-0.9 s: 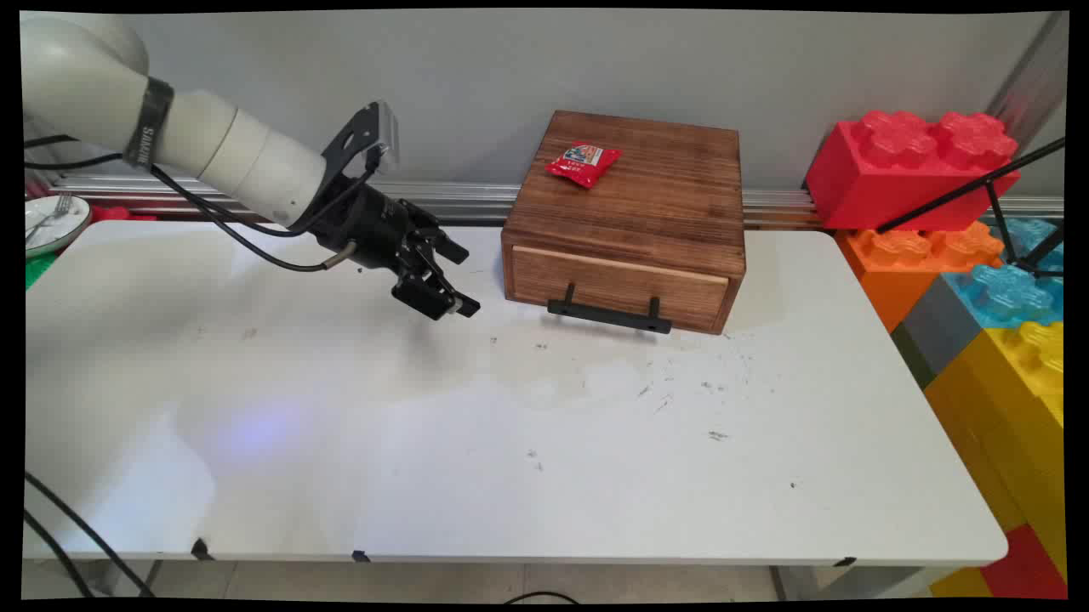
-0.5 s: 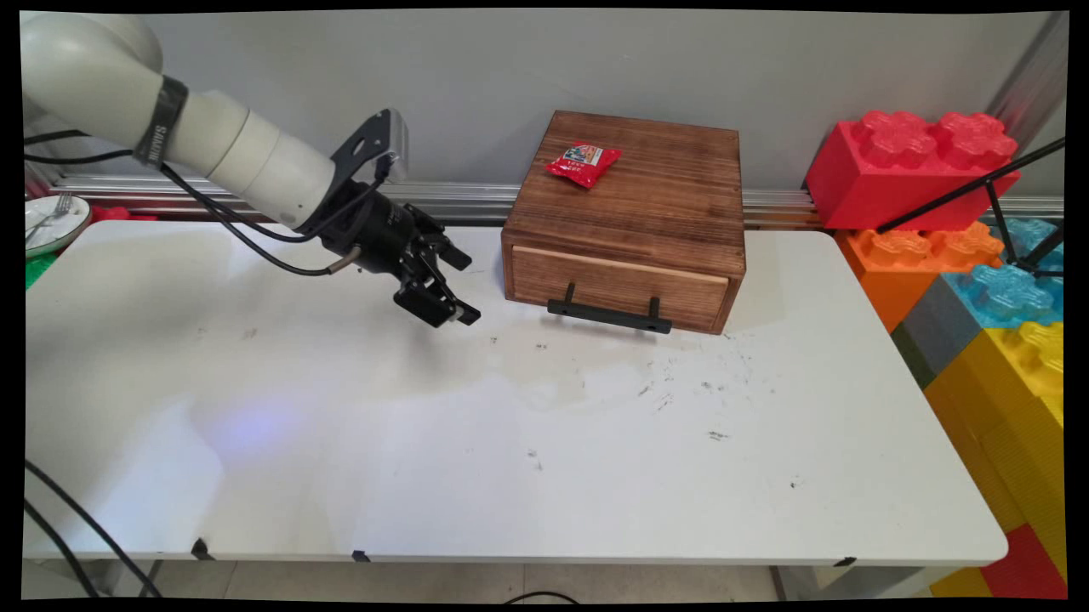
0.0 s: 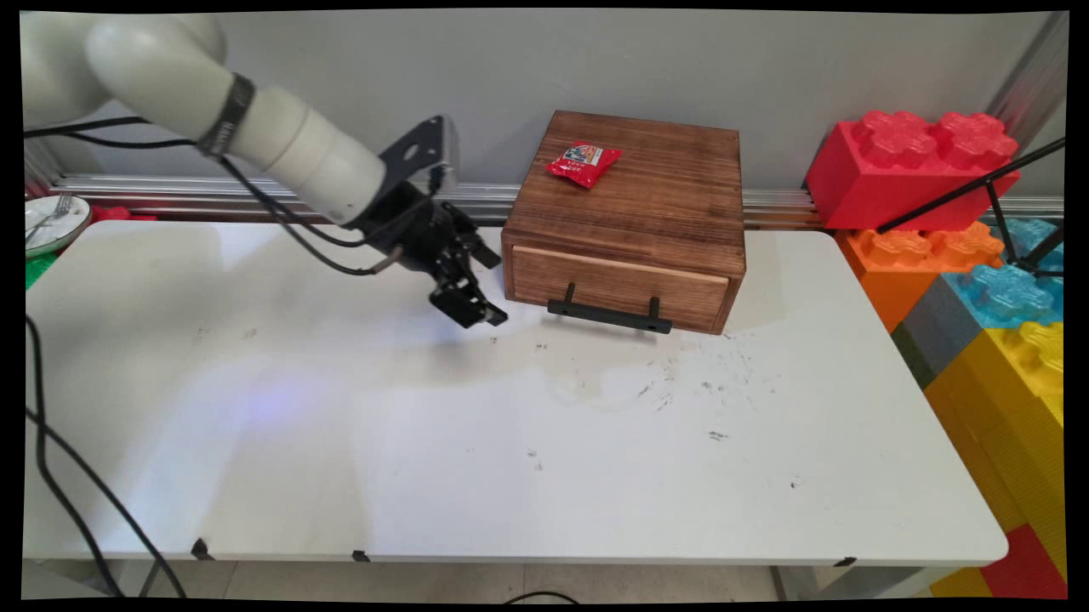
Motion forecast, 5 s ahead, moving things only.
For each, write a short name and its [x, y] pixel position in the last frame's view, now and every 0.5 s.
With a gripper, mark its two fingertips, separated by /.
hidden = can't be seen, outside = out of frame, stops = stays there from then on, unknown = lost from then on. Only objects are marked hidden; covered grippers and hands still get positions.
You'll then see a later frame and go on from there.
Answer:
wooden drawer with black handle: [624, 240] [624, 240] [624, 240] [624, 240] [624, 240] [624, 243] [623, 253] [621, 268] [619, 280] [618, 295] [616, 308]
blue snack packet: hidden hidden hidden hidden hidden hidden hidden [604, 268] [601, 280] [599, 293] [596, 306]
orange and green snack packet: hidden hidden hidden hidden hidden hidden hidden hidden [631, 265] [629, 278] [628, 289]
black robot gripper: [504, 320]/[497, 264] [548, 322]/[545, 264] [580, 337]/[584, 279] [590, 354]/[597, 297] [595, 366]/[605, 310] [600, 379]/[608, 320] [602, 398]/[609, 333] [593, 418]/[602, 351] [587, 435]/[596, 367] [582, 453]/[590, 384] [575, 473]/[585, 401]

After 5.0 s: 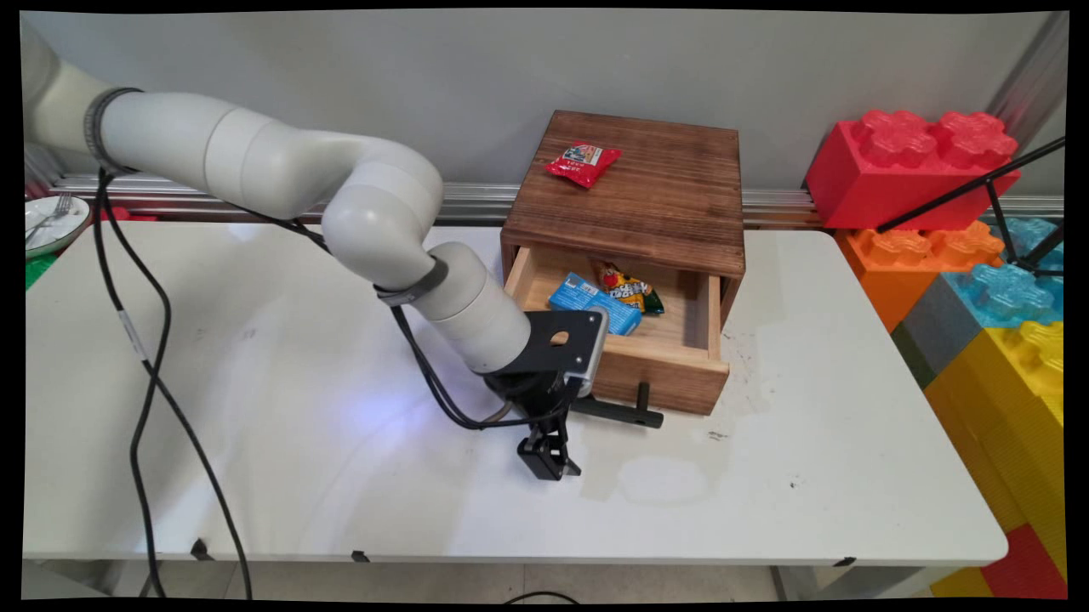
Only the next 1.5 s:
wooden drawer with black handle: [616, 308] [612, 324] [611, 340] [609, 348]
blue snack packet: [596, 306] [592, 321] [589, 336] [587, 345]
orange and green snack packet: [628, 289] [624, 302] [623, 316] [621, 325]
black robot gripper: [575, 473]/[585, 401] [566, 496]/[576, 421] [560, 519]/[572, 441] [563, 535]/[573, 456]

